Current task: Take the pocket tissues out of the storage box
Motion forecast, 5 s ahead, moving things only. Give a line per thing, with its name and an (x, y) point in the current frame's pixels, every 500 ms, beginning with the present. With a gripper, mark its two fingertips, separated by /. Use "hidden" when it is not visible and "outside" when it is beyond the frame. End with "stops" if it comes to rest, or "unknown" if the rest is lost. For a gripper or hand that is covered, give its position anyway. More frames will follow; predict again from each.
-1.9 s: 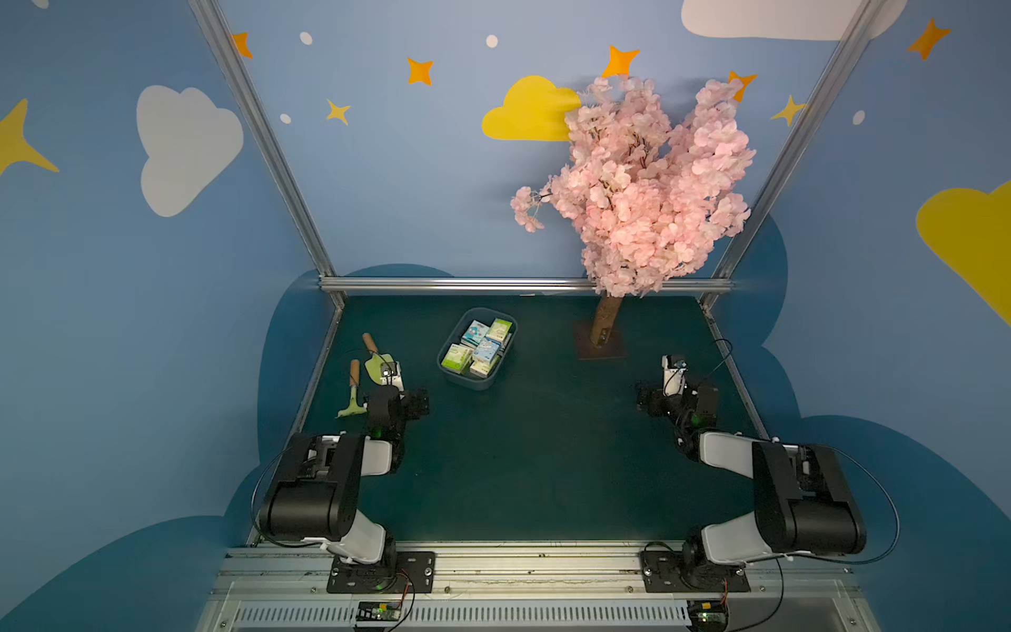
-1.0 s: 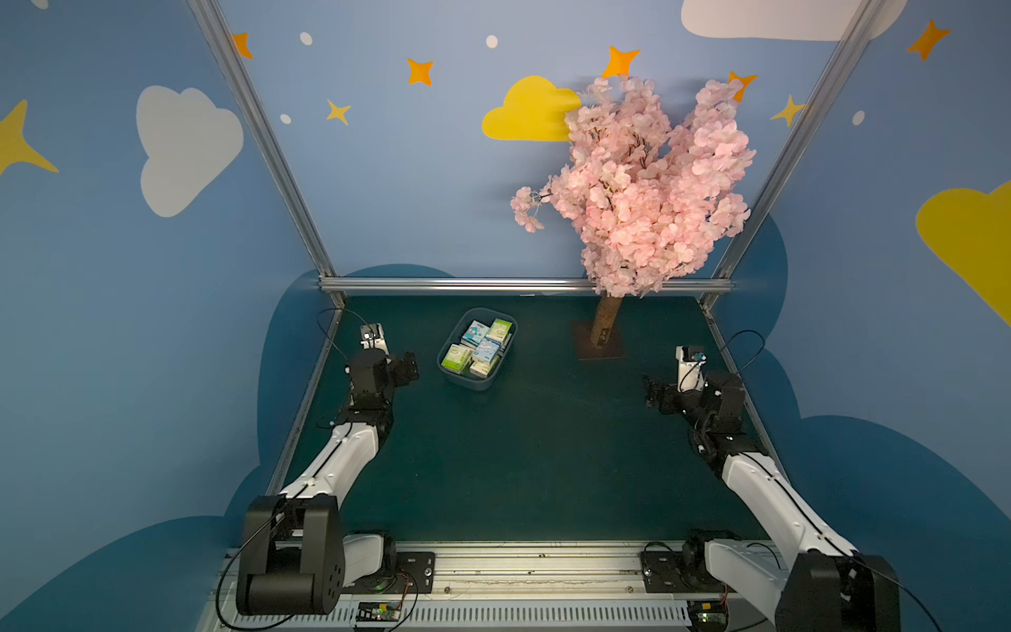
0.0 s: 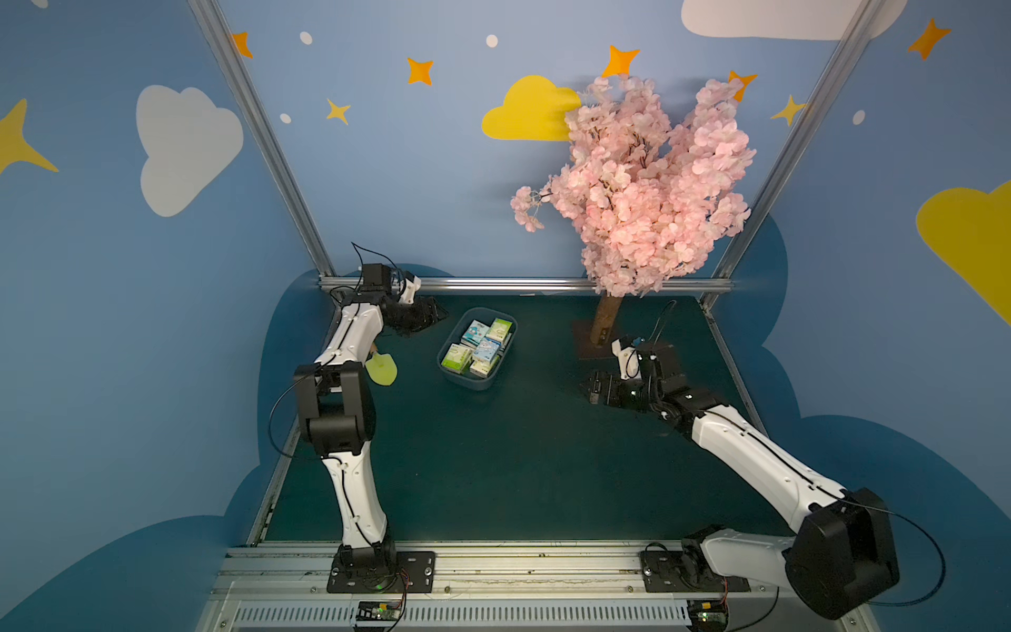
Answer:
blue storage box: (477, 348) (477, 348) (487, 349) (498, 360) (508, 374) stops
green tissue pack: (457, 359) (457, 359) (466, 360) (480, 373) (493, 387) (498, 395) stops
light blue tissue pack: (487, 351) (487, 351) (494, 352) (507, 362) (518, 374) stops
teal tissue pack: (475, 333) (475, 333) (482, 335) (490, 346) (496, 358) (498, 365) (498, 365) (498, 365) hidden hidden hidden
left gripper: (442, 307)/(445, 319) (457, 321)/(455, 329) (464, 330)/(461, 337) (472, 343)/(469, 351) (481, 355)/(478, 363) (485, 361)/(483, 371) (496, 365)/(494, 379) (497, 375)/(509, 384) (485, 388)/(517, 388) (484, 394)/(514, 394) (486, 396)/(511, 396)

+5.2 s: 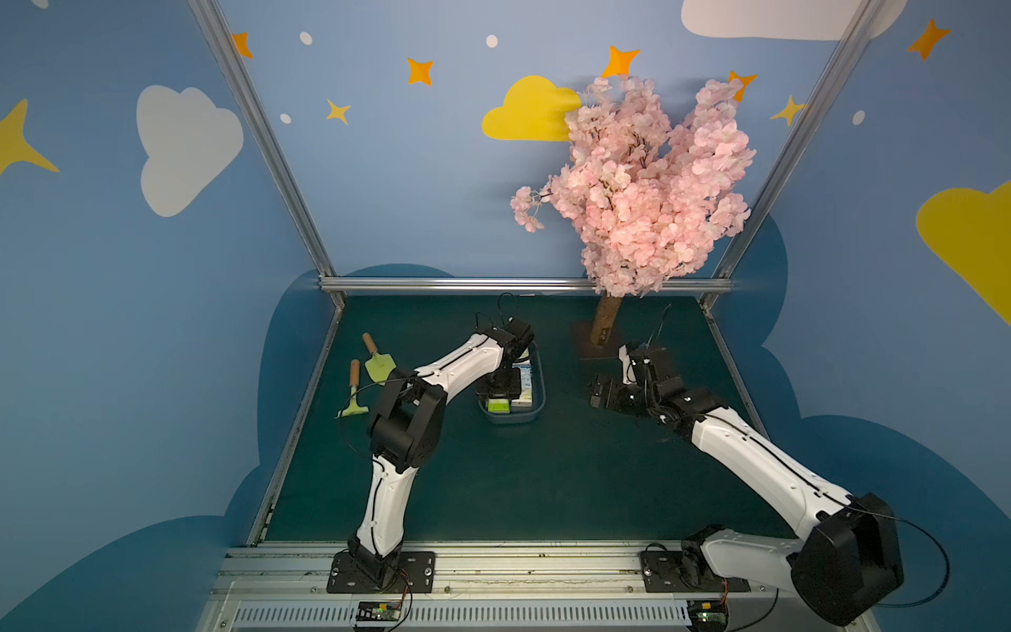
green tissue pack: (498, 397) (499, 393) (471, 397) (455, 440) (457, 447) stops
left gripper: (487, 397)/(510, 397) (487, 393)/(512, 393) (458, 397)/(483, 395) (443, 438)/(468, 436) (443, 446)/(470, 444) (442, 449)/(471, 447) (439, 431)/(474, 430) (468, 389)/(499, 386) (488, 379)/(520, 378) (485, 382)/(517, 380) (485, 389)/(513, 389)

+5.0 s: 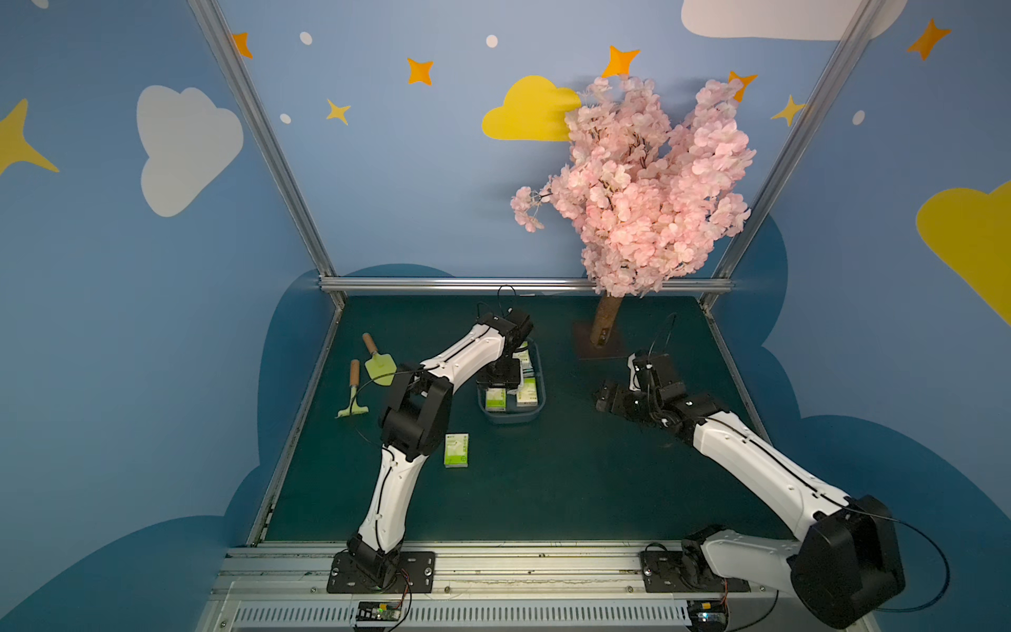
green tissue pack: (496, 395) (496, 395) (497, 395) (498, 396) (499, 390) (504, 392) (503, 418) (501, 442) (501, 452) stops
left gripper: (485, 389)/(513, 389) (483, 392)/(512, 392) (484, 394)/(511, 394) (487, 394)/(509, 394) (488, 390)/(512, 390) (491, 392)/(517, 390) (490, 417)/(516, 416) (489, 441)/(515, 441) (488, 450)/(513, 450) (485, 447)/(517, 447) (486, 436)/(519, 434)
right gripper: (600, 386)/(597, 409) (600, 386)/(597, 409) (601, 385)/(598, 408) (604, 384)/(601, 406) (605, 382)/(602, 406) (610, 386)/(605, 411) (611, 393)/(608, 418) (615, 400)/(612, 424) stops

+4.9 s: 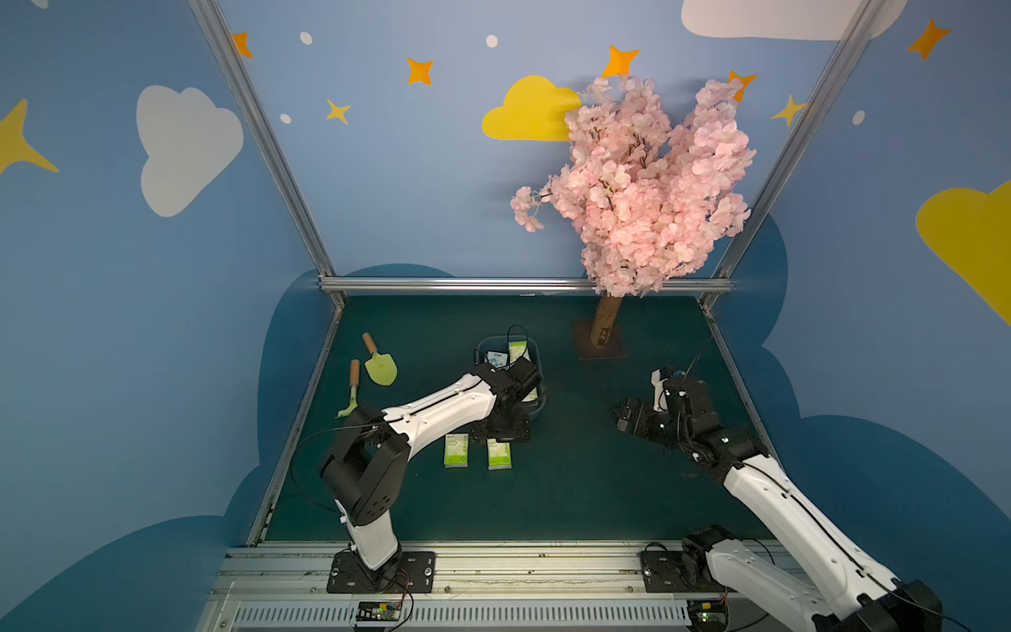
light blue tissue pack: hidden (510, 382) (510, 382) (510, 382) (511, 383) (513, 384) (517, 382) (527, 388) (543, 411) (543, 436) (537, 440)
left gripper: (487, 438)/(521, 436) (482, 423)/(504, 420) (465, 416)/(479, 425) (449, 408)/(454, 429) (440, 403)/(442, 431) (440, 403)/(441, 431) (442, 402)/(443, 430) (449, 399)/(449, 426) stops
right gripper: (621, 403)/(616, 428) (594, 382)/(591, 406) (557, 375)/(555, 396) (520, 368)/(520, 386) (507, 369)/(507, 383) (509, 373)/(509, 385) (514, 372)/(514, 383) (526, 381)/(527, 392) (545, 404)/(544, 415) (548, 428)/(544, 439) (542, 432)/(539, 443)

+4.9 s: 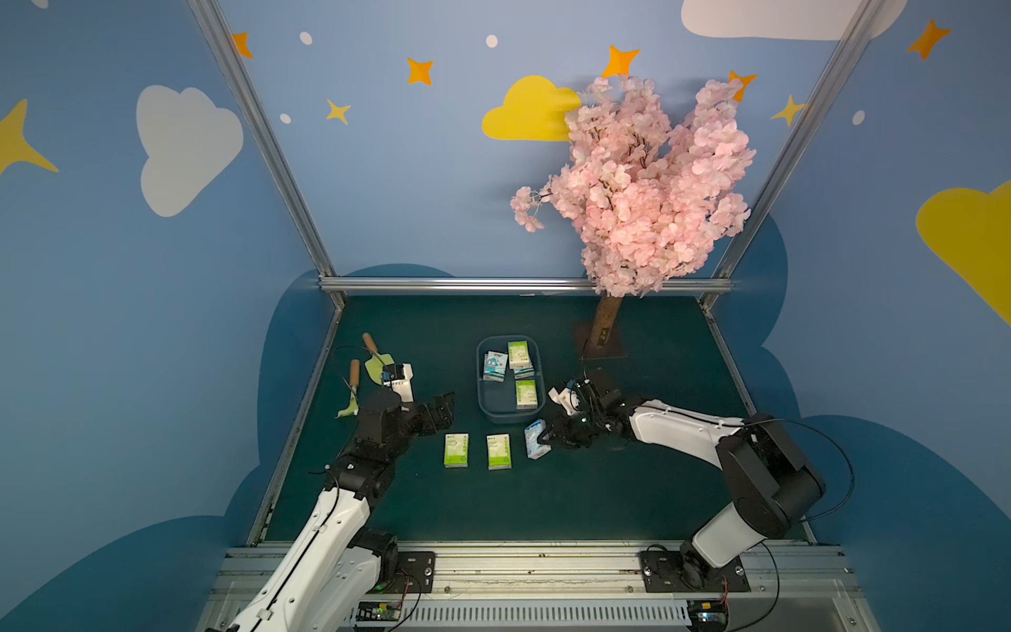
right gripper: (542, 431)/(539, 442) (543, 433)/(540, 444) (543, 434)/(541, 447) (548, 430)/(546, 446) (540, 401)/(540, 419) (516, 367)/(517, 386) (498, 356)/(501, 374) (488, 353)/(491, 370) (488, 355)/(491, 372) (491, 358)/(493, 372) (500, 355)/(502, 369)

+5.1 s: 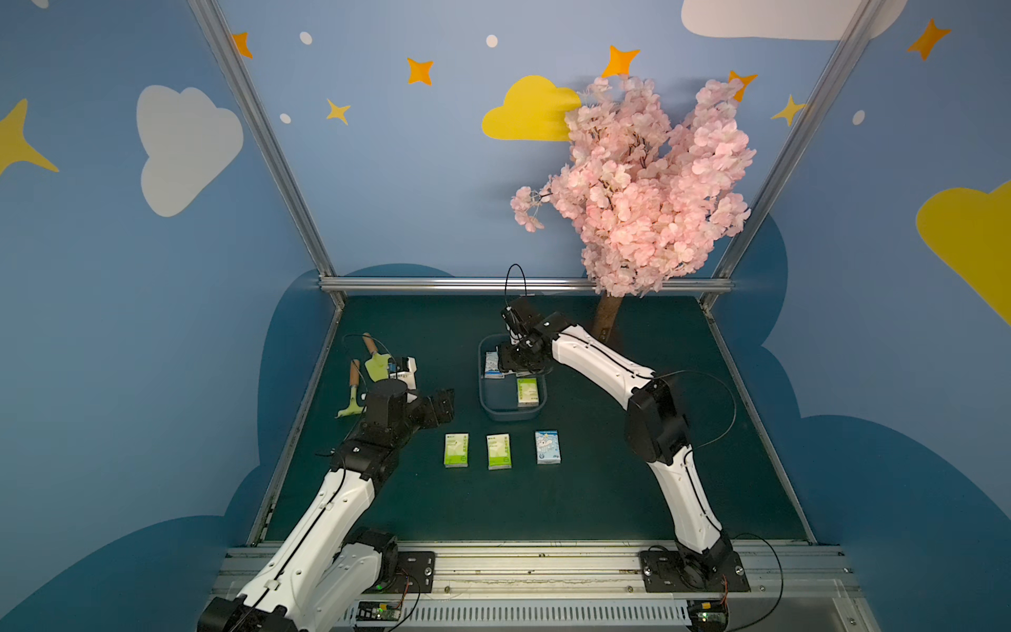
teal tissue pack: (510, 362) (539, 380) (582, 412) (588, 430) (592, 445) stops
left gripper: (453, 390)/(453, 417) (454, 387)/(454, 413) (455, 383)/(457, 409) (456, 379)/(457, 406) (457, 376)/(458, 403) (457, 376)/(458, 403) (457, 376)/(458, 403) (458, 366)/(460, 391) (478, 353)/(479, 379) (509, 342)/(509, 365) (536, 333)/(536, 354)
right gripper: (502, 354)/(504, 368) (530, 376)/(533, 390) (574, 407)/(577, 421) (579, 424)/(583, 438) (583, 438)/(588, 452) (581, 441)/(588, 454) (580, 442)/(589, 455) (581, 431)/(591, 446) (596, 399)/(596, 421) (604, 388)/(602, 413) (610, 384)/(607, 411)

